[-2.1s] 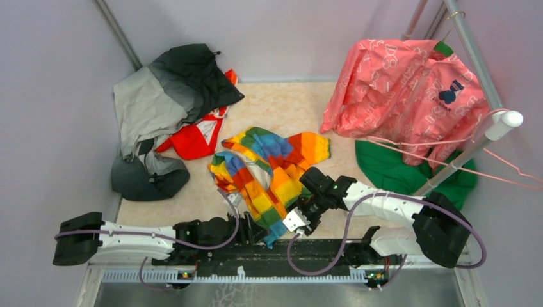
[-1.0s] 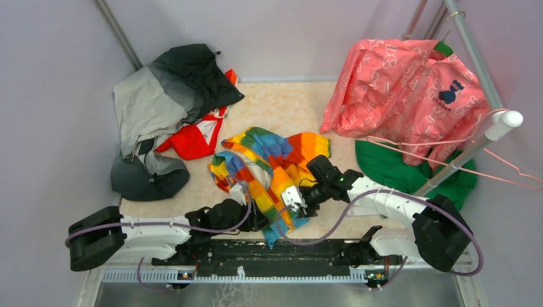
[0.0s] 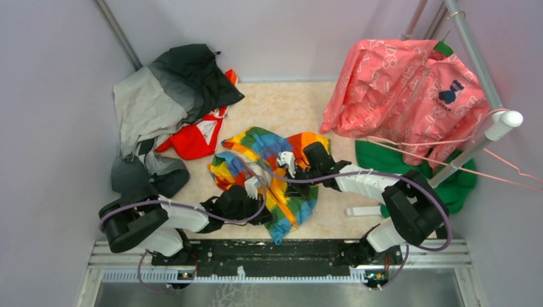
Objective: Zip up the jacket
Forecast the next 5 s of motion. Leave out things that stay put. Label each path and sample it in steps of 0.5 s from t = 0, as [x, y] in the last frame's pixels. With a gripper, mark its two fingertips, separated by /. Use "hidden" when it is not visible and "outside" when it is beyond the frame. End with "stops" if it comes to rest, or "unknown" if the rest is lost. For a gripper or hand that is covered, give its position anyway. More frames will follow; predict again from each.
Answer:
robot's left gripper: [275, 218]/[275, 218] [280, 220]/[280, 220] [264, 205]/[272, 209] [283, 224]/[288, 237] [289, 219]/[294, 229] [289, 224]/[292, 231] [289, 226]/[289, 226] [286, 223]/[286, 223] [284, 220]/[284, 220] [278, 219]/[278, 219] [270, 226]/[270, 226]
robot's right gripper: [284, 195]/[284, 194] [283, 181]/[283, 180] [283, 189]/[285, 177] [302, 211]/[294, 195] [303, 212]/[295, 196] [304, 212]/[295, 196] [305, 215]/[296, 199] [301, 221]/[293, 209] [296, 221]/[291, 214] [284, 214]/[284, 214] [278, 209]/[277, 209]

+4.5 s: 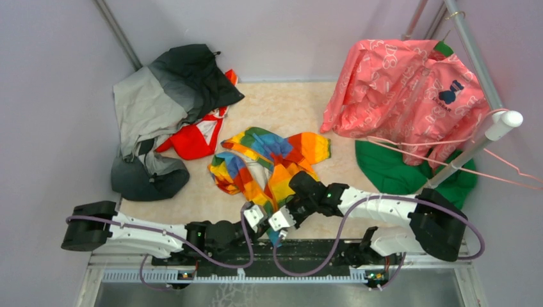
robot's left gripper: [277, 219]/[277, 219] [270, 226]/[270, 226] [265, 224]/[270, 229] [271, 235]/[274, 229] [286, 227]/[287, 216] [277, 222]/[279, 214] [266, 214]/[268, 211] [260, 216]/[263, 210] [259, 214]/[259, 214] [253, 235]/[261, 232] [231, 217]/[243, 214]
robot's right gripper: [283, 215]/[282, 214] [278, 209]/[277, 209] [281, 199]/[281, 199] [280, 200]/[280, 199] [278, 201]/[278, 200] [277, 201]/[277, 201] [276, 203]/[276, 202] [275, 205]/[275, 204] [280, 219]/[279, 216] [288, 208]/[284, 193] [278, 171]/[283, 158]

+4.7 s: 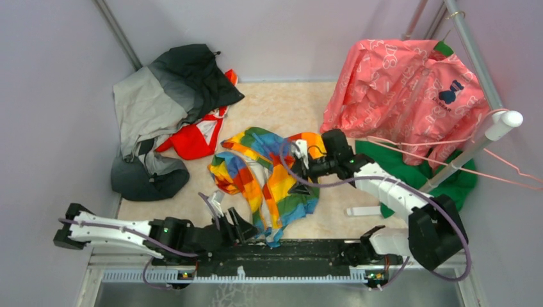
rainbow striped jacket: [271, 176] [271, 162] [272, 148] [272, 133] [273, 119] [273, 116] [273, 119] stops
robot's left gripper: [250, 231]/[260, 229] [228, 211]/[243, 210] [223, 165]/[241, 158] [241, 156]/[241, 156] [250, 82]/[250, 82] [262, 100]/[262, 100] [256, 79]/[263, 77] [228, 82]/[246, 84] [243, 141]/[257, 148] [257, 139]/[266, 145] [260, 144]/[260, 144]
robot's right gripper: [287, 191]/[287, 174] [275, 166]/[281, 154] [269, 159]/[276, 149] [268, 151]/[268, 151] [282, 100]/[282, 100] [292, 116]/[293, 116] [300, 97]/[309, 95] [294, 130]/[308, 116] [300, 158]/[312, 144] [303, 158]/[314, 147] [307, 154]/[307, 153]

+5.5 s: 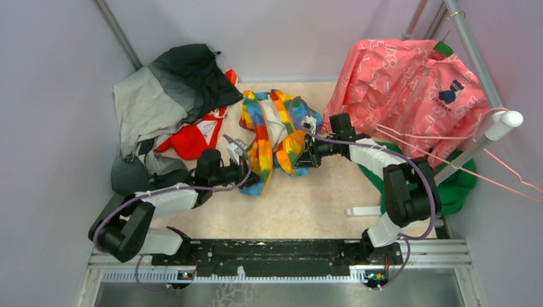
rainbow striped jacket: [275, 138] [275, 144] [276, 145] [277, 145] [276, 146] [276, 146] [277, 147] stops
robot's left gripper: [264, 179]/[264, 179] [266, 191]/[268, 192] [267, 194]/[273, 195] [271, 192]/[280, 195] [277, 192]/[277, 192] [266, 188]/[266, 188] [263, 185]/[263, 185] [267, 190]/[267, 190] [266, 186]/[266, 186] stops
robot's right gripper: [292, 166]/[292, 166] [295, 178]/[295, 178] [293, 182]/[294, 181] [296, 181]/[298, 176] [296, 185]/[296, 185] [293, 178]/[293, 178] [292, 186]/[292, 186] stops

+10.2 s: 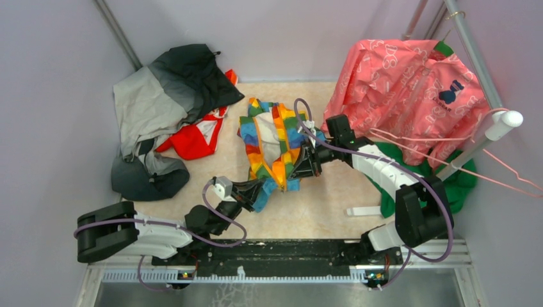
robot's left gripper: [265, 178]/[265, 178] [265, 178]/[265, 178] [253, 170]/[253, 170] [261, 176]/[261, 176] [264, 172]/[264, 172] [265, 170]/[265, 170] [265, 169]/[265, 169] [265, 171]/[265, 171] [266, 171]/[266, 171] [269, 173]/[269, 173] [273, 176]/[273, 176]
robot's right gripper: [287, 178]/[287, 177] [287, 177]/[287, 177] [288, 179]/[288, 179] [288, 170]/[288, 170] stops

